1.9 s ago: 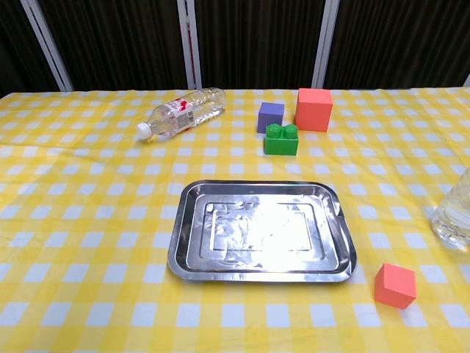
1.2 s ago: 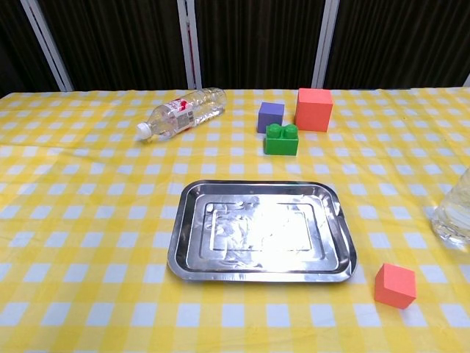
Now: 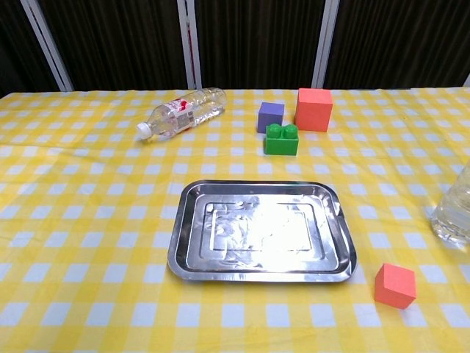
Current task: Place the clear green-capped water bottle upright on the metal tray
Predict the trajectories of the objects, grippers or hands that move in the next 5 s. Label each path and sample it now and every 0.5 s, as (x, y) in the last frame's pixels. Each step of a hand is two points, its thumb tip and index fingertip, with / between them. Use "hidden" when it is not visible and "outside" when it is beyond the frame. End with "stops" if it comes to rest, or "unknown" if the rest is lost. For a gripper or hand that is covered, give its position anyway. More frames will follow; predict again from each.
clear water bottle with green-and-white cap: (467, 197) (467, 199) (466, 180) (433, 143) (390, 139) (363, 53) (388, 93) (403, 78) (422, 29) (389, 104) (300, 140)
robot hand with orange fingertips: outside outside outside (427, 185)/(410, 146) (382, 194)/(362, 153) (363, 101)/(342, 62) (386, 155)/(361, 114) (401, 143)/(375, 101) (431, 75)/(396, 35) (388, 169)/(357, 125) (288, 218)/(266, 165)

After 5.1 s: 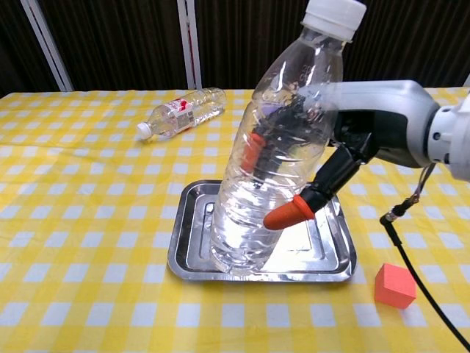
clear water bottle with green-and-white cap: (280, 143) (404, 92) (412, 98) (336, 115) (375, 104) (433, 116) (366, 168) (294, 155) (288, 161) (292, 172) (296, 183)
robot hand with orange fingertips: (266, 223)/(246, 168) (389, 152)/(370, 112) (403, 159)/(376, 119) (331, 184)/(305, 139) (370, 168)/(348, 125) (430, 179)/(400, 135) (359, 238)/(331, 188) (286, 220)/(270, 175) (283, 217)/(271, 174) (287, 222)/(275, 180) (294, 235)/(277, 188)

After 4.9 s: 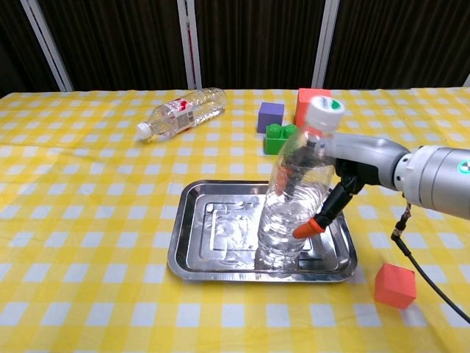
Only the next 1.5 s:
robot hand with orange fingertips: (295, 234)/(279, 192) (293, 238)/(269, 170) (400, 246)/(349, 174) outside

